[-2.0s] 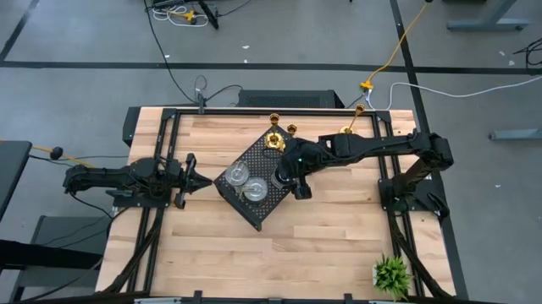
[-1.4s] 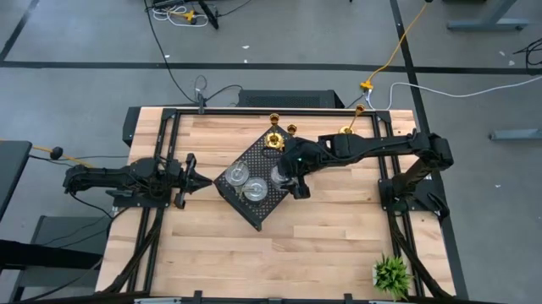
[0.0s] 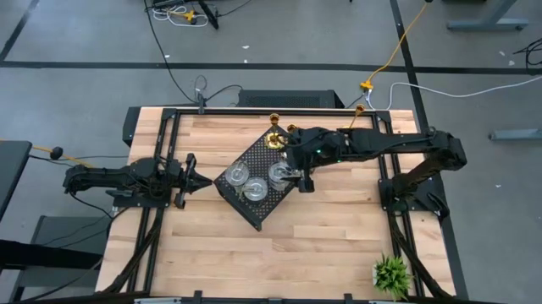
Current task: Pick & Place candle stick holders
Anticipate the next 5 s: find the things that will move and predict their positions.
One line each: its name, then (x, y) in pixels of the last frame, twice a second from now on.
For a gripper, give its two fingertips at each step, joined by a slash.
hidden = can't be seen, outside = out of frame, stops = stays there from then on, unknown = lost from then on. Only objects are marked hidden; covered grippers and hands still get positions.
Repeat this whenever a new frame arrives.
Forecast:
clear lidded jar: (279, 176) (280, 174) (280, 174) (280, 174) (279, 173) (275, 169) (273, 166) (271, 166) (265, 166) (261, 167) (260, 167)
robot's right gripper: (282, 179)/(279, 153) (291, 186)/(288, 167) (296, 192)/(295, 183) (290, 189)/(290, 188) (289, 185)/(289, 185) (282, 176)/(282, 176) (286, 178)/(286, 178) (286, 164)/(286, 164) (278, 165)/(278, 165) (274, 166)/(274, 166) (280, 170)/(280, 170)

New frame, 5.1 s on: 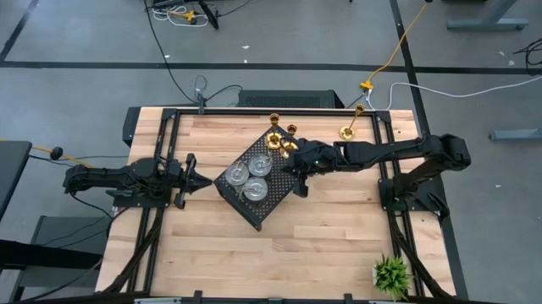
robot's right gripper: (282, 169)/(282, 169) (297, 160)/(297, 160) (309, 145)/(310, 145) (324, 129)/(326, 127) (336, 119)/(346, 114) (339, 112)/(354, 105) (351, 109)/(367, 104) (348, 113)/(364, 108) (349, 113)/(362, 109) stops

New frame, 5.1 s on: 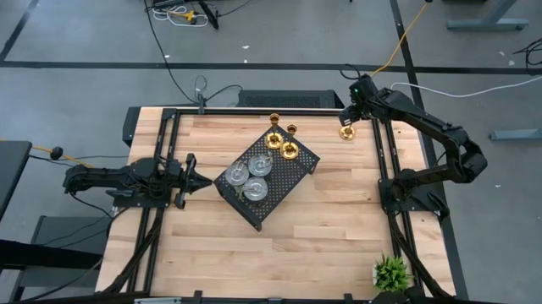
gold candlestick holder: (351, 123) (350, 123) (349, 127) (347, 134) (346, 141) (346, 139) (346, 133) (342, 131) (335, 132) (334, 131) (326, 138)
robot's right gripper: (352, 112)/(359, 110) (353, 111)/(360, 109) (357, 117)/(364, 114) (356, 122)/(362, 119) (350, 131)/(355, 127) (347, 134)/(351, 130) (354, 125)/(358, 120) (348, 118)/(352, 112) (340, 121)/(344, 115) (339, 120)/(343, 114) (332, 125)/(335, 119)

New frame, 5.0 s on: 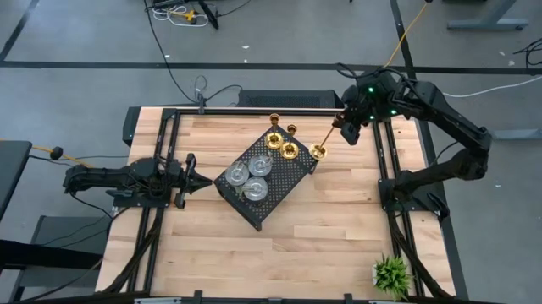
gold candlestick holder: (326, 138) (320, 144) (315, 146) (307, 148) stops
robot's right gripper: (333, 125)/(336, 119) (324, 133)/(327, 126) (320, 133)/(322, 126) (307, 140)/(309, 132) (307, 138)/(310, 131) (306, 139)/(309, 132) (303, 138)/(306, 131) (301, 138)/(304, 130) (301, 138)/(304, 129) (301, 140)/(305, 127) (300, 141)/(307, 125)

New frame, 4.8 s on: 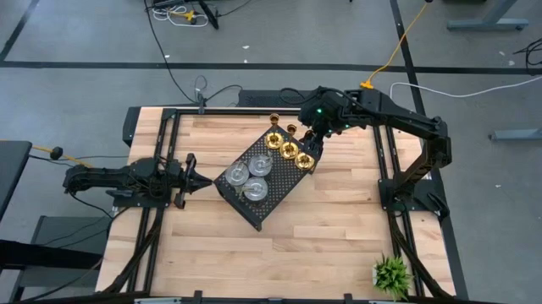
robot's right gripper: (300, 141)/(306, 126) (307, 138)/(313, 122) (324, 141)/(330, 124) (322, 160)/(326, 144) (316, 161)/(318, 154) (314, 163)/(315, 163) (312, 165)/(312, 165) (312, 164)/(312, 164) (316, 167)/(316, 167) (320, 170)/(320, 169) (323, 179)/(323, 179)

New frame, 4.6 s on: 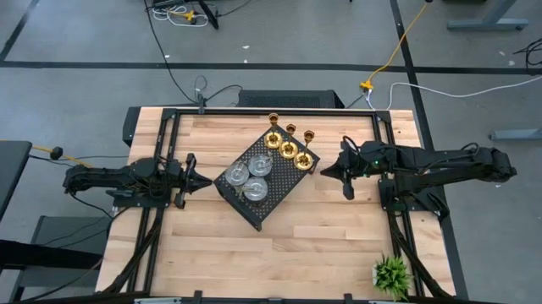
robot's right gripper: (321, 173)/(321, 173) (323, 180)/(323, 180) (320, 177)/(320, 177) (320, 179)/(320, 178) (323, 183)/(323, 183) (326, 186)/(326, 186) (328, 188)/(328, 188) (330, 186)/(330, 186) (333, 184)/(333, 184) (338, 181)/(337, 181) (341, 181)/(341, 180)

